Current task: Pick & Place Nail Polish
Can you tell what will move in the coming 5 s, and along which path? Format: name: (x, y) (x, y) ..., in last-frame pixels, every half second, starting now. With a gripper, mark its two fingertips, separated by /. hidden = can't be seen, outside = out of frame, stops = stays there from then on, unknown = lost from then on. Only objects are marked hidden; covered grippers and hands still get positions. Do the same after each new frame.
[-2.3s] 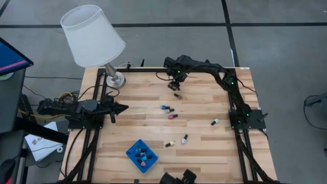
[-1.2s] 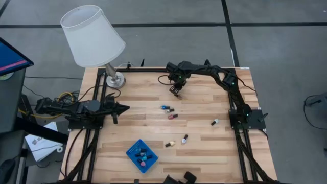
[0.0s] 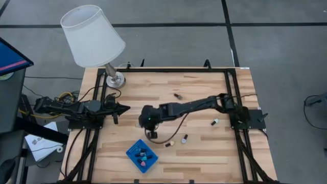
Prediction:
pale blue nail polish bottle: (140, 125) (137, 145) (136, 146) (137, 147) (140, 149) (144, 151) stops
robot's right gripper: (142, 127)/(141, 125) (139, 149)/(138, 147) (139, 149)/(138, 147) (139, 147)/(138, 143) (136, 130)/(137, 121) (155, 102)/(157, 95) (169, 97)/(172, 91) (176, 92)/(179, 87) stops

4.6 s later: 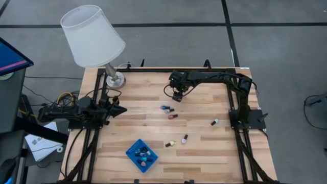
brown nail polish bottle: hidden hidden (182, 97) (182, 97) (182, 97) (183, 98) (183, 98) (184, 98) (181, 100) hidden (144, 133)
robot's right gripper: (175, 94)/(178, 88) (175, 93)/(178, 87) (176, 97)/(178, 91) (181, 88)/(187, 84) (181, 90)/(188, 89) (181, 92)/(188, 92) (179, 97)/(185, 97) (181, 99)/(185, 98) (181, 99)/(182, 99) (161, 107)/(162, 106) (142, 135)/(142, 134)

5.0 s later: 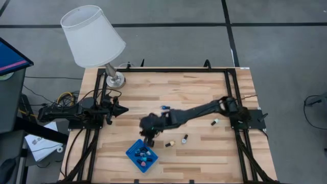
brown nail polish bottle: (144, 133) hidden hidden (140, 147) stops
bright blue nail polish bottle: (165, 107) (165, 107) (165, 107) hidden (165, 107) (165, 107) hidden hidden hidden hidden (134, 140)
robot's right gripper: (142, 135)/(142, 134) (135, 148)/(135, 147) (138, 149)/(139, 140) (153, 111)/(155, 100) (160, 104)/(161, 95) (162, 108)/(162, 99) (163, 111)/(163, 103) (163, 110)/(163, 106) (163, 109)/(163, 106) (145, 117)/(145, 113) (135, 140)/(134, 136)

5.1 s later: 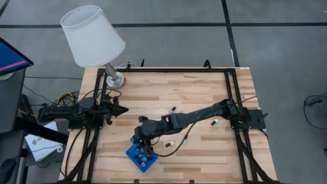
bright blue nail polish bottle: (134, 140) hidden hidden hidden (139, 152) stops
robot's right gripper: (133, 142)/(133, 138) (134, 155)/(133, 151) (136, 157)/(135, 153) (136, 153)/(135, 143) (158, 101)/(158, 90) (173, 98)/(171, 88) (172, 106)/(169, 98) (175, 112)/(171, 105) (173, 109)/(170, 102) (163, 104)/(169, 99) (164, 111)/(170, 107)

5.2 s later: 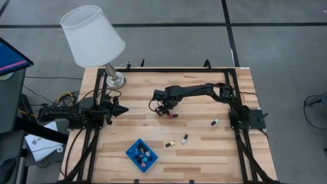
silvery grey nail polish bottle: (167, 111) (168, 110) (168, 109) hidden hidden hidden (141, 147) stops
robot's right gripper: (164, 111)/(169, 107) (165, 110)/(167, 108) (164, 108)/(166, 106) (147, 114)/(149, 112) (138, 142)/(139, 139) (139, 149)/(139, 147) (142, 149)/(142, 147) (142, 151)/(142, 148) (143, 141)/(144, 134) (166, 115)/(166, 108) (171, 118)/(170, 111)

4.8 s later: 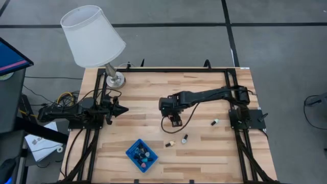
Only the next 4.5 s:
red nail polish bottle: (173, 117) (173, 117) (173, 117) (173, 117) hidden hidden (146, 122) (135, 147) (138, 153) (139, 156)
robot's right gripper: (171, 118)/(170, 111) (170, 118)/(169, 112) (170, 120)/(169, 113) (171, 121)/(170, 115) (171, 121)/(170, 117) (168, 119)/(168, 116) (143, 123)/(142, 119) (131, 149)/(130, 146) (139, 164)/(138, 161) (145, 161)/(144, 158)

